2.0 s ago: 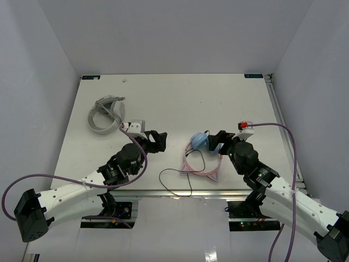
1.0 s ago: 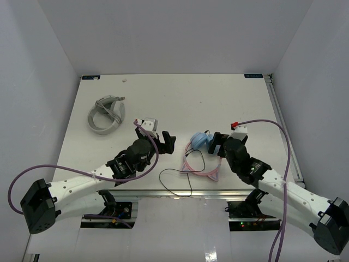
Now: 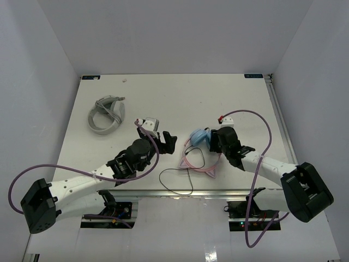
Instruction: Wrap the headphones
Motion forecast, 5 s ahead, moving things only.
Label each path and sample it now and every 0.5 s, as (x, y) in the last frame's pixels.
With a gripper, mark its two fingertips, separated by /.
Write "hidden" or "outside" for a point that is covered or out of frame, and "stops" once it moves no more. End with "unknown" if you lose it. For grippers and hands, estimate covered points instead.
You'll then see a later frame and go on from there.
pink and blue cat-ear headphones: (201, 151) (201, 136) (203, 134) (202, 139) (202, 141) (207, 129) (211, 124) stops
thin black headphone cable: (183, 170) (189, 159) (192, 156) (190, 158) (191, 160) (194, 156) (197, 153) stops
robot's left gripper: (160, 133)/(176, 137) (166, 137)/(182, 143) (171, 138)/(186, 145) (171, 137)/(186, 143) (170, 133)/(184, 141) (165, 131)/(179, 132) (177, 133)/(187, 132) (184, 132)/(193, 131) (185, 130)/(195, 129) (192, 130)/(199, 129) (192, 130)/(197, 130)
robot's right gripper: (210, 143)/(220, 142) (211, 126)/(220, 126) (214, 127)/(223, 127) (211, 130)/(220, 130) (210, 135)/(218, 133) (220, 124)/(228, 128) (223, 122)/(229, 128) (226, 124)/(232, 130) (226, 126)/(232, 132) stops

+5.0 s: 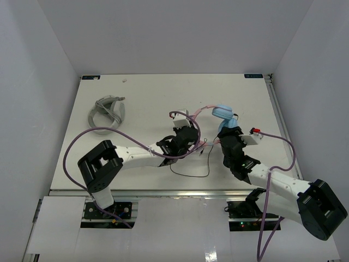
pink and blue cat-ear headphones: (213, 126) (207, 123) (200, 121) (193, 113) (192, 105) (191, 103) (187, 106) (180, 106) (164, 104) (161, 106) (166, 112)
thin black headphone cable: (198, 153) (197, 153) (194, 152) (191, 148) (193, 140) (194, 136) (194, 136) (193, 131) (190, 116) (207, 125) (206, 138)
robot's left gripper: (193, 130)/(197, 130) (187, 128)/(191, 127) (175, 127)/(178, 126) (168, 119)/(170, 118) (169, 111)/(172, 110) (167, 114)/(170, 112) (165, 116)/(168, 114) (160, 116)/(163, 115) (144, 116)/(146, 114) (140, 118)/(142, 116) (142, 119)/(145, 118)
robot's right gripper: (224, 127)/(230, 134) (216, 123)/(228, 129) (210, 126)/(225, 126) (193, 149)/(201, 142) (181, 152)/(188, 145) (175, 148)/(183, 143) (170, 146)/(178, 140) (173, 142)/(173, 142) (200, 108)/(200, 108) (220, 123)/(221, 123) (220, 130)/(236, 133)

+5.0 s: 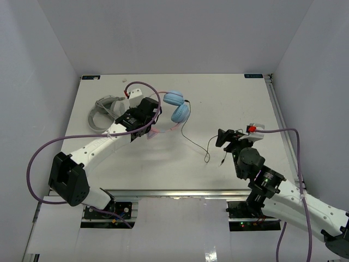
pink and blue cat-ear headphones: (166, 112) (165, 109) (166, 110) (169, 111) (171, 114) (173, 116) (173, 116) (173, 117) (175, 123) (173, 122) (168, 118)
thin black headphone cable: (206, 139) (197, 139) (195, 143) (192, 148) (191, 154) (190, 157) (190, 157) (190, 157) (191, 160) (191, 159) (192, 156)
robot's left gripper: (142, 119)/(145, 118) (141, 115)/(143, 114) (142, 112)/(145, 112) (150, 115)/(153, 114) (154, 115)/(157, 115) (154, 115)/(157, 115) (154, 114)/(157, 114) (156, 117)/(159, 117) (159, 120)/(161, 120) (156, 119)/(158, 119) (148, 118)/(150, 118)
robot's right gripper: (219, 129)/(236, 132) (210, 129)/(228, 127) (197, 141)/(211, 128) (191, 143)/(203, 127) (186, 142)/(195, 129) (184, 143)/(191, 132) (183, 144)/(188, 134) (186, 142)/(186, 141) (187, 140)/(187, 140) (188, 146)/(191, 142) (186, 153)/(188, 147)

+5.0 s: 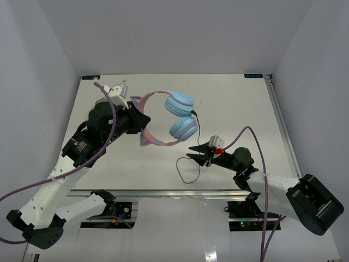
pink and blue cat-ear headphones: (168, 118) (165, 115) (169, 124) (173, 142) (175, 152) (180, 156) (183, 154) (172, 149) (159, 130) (162, 119) (164, 115)
thin black headphone cable: (192, 156) (191, 154) (193, 157) (198, 159) (203, 149) (201, 140) (198, 135) (198, 134) (197, 133) (190, 143) (187, 151)
robot's left gripper: (148, 118)/(150, 118) (145, 115)/(148, 114) (154, 119)/(156, 119) (159, 133)/(161, 134) (162, 143)/(164, 144) (170, 148)/(171, 149) (172, 147)/(174, 149) (148, 140)/(150, 142) (133, 127)/(136, 128) (137, 121)/(140, 121) (140, 119)/(143, 119)
robot's right gripper: (186, 153)/(188, 147) (188, 151)/(189, 149) (188, 147)/(188, 147) (192, 136)/(192, 136) (192, 117)/(192, 117) (188, 109)/(188, 109) (187, 101)/(187, 101) (189, 106)/(189, 106) (183, 118)/(183, 118) (164, 136)/(164, 136) (164, 144)/(164, 144)

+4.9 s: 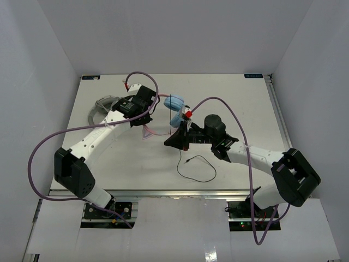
pink and blue cat-ear headphones: (164, 115) (167, 114) (162, 108) (159, 108) (162, 117) (168, 127) (168, 126) (169, 124) (169, 122) (167, 122) (153, 105)
thin black headphone cable: (187, 151) (186, 151) (183, 148) (181, 147) (182, 146) (177, 144) (174, 144) (174, 145) (173, 145) (173, 143) (173, 137)
robot's left gripper: (140, 120)/(143, 119) (143, 120)/(146, 119) (139, 117)/(142, 116) (136, 117)/(138, 116) (141, 125)/(144, 124) (152, 131)/(154, 131) (154, 132)/(156, 131) (155, 130)/(157, 129) (155, 130)/(157, 129) (155, 129)/(157, 128) (132, 113)/(134, 112)
robot's right gripper: (164, 143)/(164, 143) (162, 146)/(162, 146) (170, 149)/(170, 149) (177, 147)/(177, 147) (181, 140)/(181, 140) (179, 139)/(181, 137) (172, 146)/(175, 141) (170, 159)/(174, 153) (168, 158)/(170, 154) (168, 152)/(168, 152) (184, 144)/(184, 144)

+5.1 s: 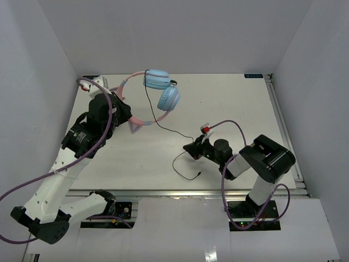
pink and blue cat-ear headphones: (147, 99) (140, 97) (134, 94) (135, 92) (141, 100) (160, 122) (176, 144) (174, 143) (168, 135) (165, 128) (166, 127)
thin black headphone cable: (173, 134) (171, 133) (172, 133) (174, 132) (178, 133) (183, 134) (185, 130) (186, 134) (182, 130) (182, 128) (188, 131)
robot's left gripper: (126, 108)/(129, 106) (116, 107)/(119, 105) (109, 105)/(112, 104) (108, 102)/(111, 100) (112, 107)/(115, 106) (150, 131)/(153, 131) (159, 140)/(161, 141) (150, 136)/(153, 137) (142, 126)/(144, 127) (138, 123)/(141, 123) (139, 121)/(142, 121)
robot's right gripper: (183, 146)/(183, 146) (186, 148)/(186, 148) (190, 150)/(190, 150) (193, 149)/(193, 149) (198, 146)/(198, 146) (193, 132)/(193, 132) (187, 95)/(187, 95) (191, 104)/(191, 104) (185, 112)/(185, 112) (180, 122)/(180, 122) (174, 127)/(174, 126)

